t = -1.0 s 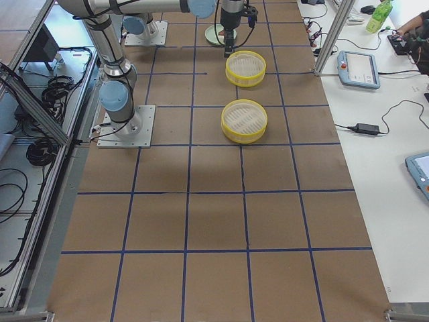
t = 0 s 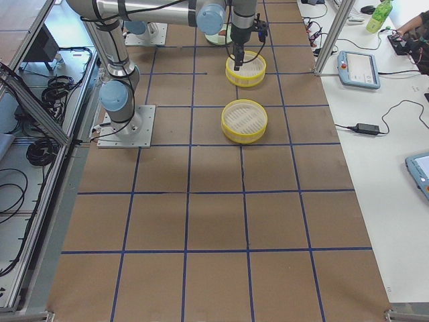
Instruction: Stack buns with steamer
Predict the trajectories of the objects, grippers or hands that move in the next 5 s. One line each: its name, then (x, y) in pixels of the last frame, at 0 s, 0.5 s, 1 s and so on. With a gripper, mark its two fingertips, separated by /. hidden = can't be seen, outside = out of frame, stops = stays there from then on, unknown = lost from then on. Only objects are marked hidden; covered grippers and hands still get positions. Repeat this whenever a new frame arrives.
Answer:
yellow steamer basket: (244, 121) (244, 121) (244, 121) (244, 121) (244, 121) (245, 122) (247, 122) (249, 108) (252, 87) (255, 67) (253, 61)
white bun: hidden hidden hidden (225, 38) (226, 36) (228, 33) (234, 36) hidden hidden hidden hidden
right gripper: (237, 70)/(239, 66) (250, 105)/(252, 101) (251, 120)/(252, 115) (251, 135)/(253, 130) (250, 141)/(251, 137) (248, 141)/(250, 139) (251, 140)/(252, 138) (251, 124)/(252, 122) (250, 102)/(252, 100) (249, 80)/(251, 78) (246, 74)/(248, 72)
left gripper: outside (225, 30)/(227, 26) (225, 34)/(227, 30) (225, 38)/(227, 34) (227, 37)/(228, 33) (230, 32)/(231, 29) (236, 35)/(236, 31) (236, 36)/(237, 33) (234, 37)/(235, 33) (232, 38)/(233, 34) (230, 37)/(231, 33)

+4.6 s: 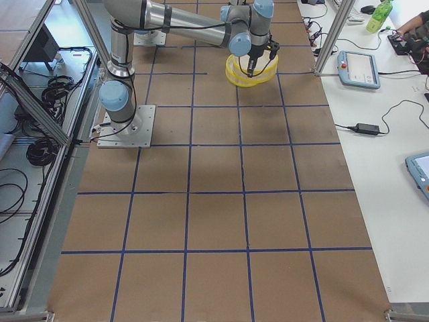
yellow steamer basket: (255, 64) (252, 60) (249, 57) stops
right gripper: (249, 77)/(251, 75) (246, 73)/(247, 71) (242, 69)/(243, 67) (241, 70)/(243, 68) (241, 71)/(242, 69) (241, 71)/(242, 69) (242, 71)/(243, 68) (236, 64)/(238, 60) (233, 59)/(234, 55) (231, 55)/(233, 52) (230, 53)/(231, 50)
left gripper: (232, 38)/(233, 34) (229, 37)/(231, 33) (227, 36)/(228, 32) (229, 36)/(231, 32) (232, 36)/(233, 33) (235, 39)/(237, 36) (243, 52)/(245, 49) outside outside outside outside

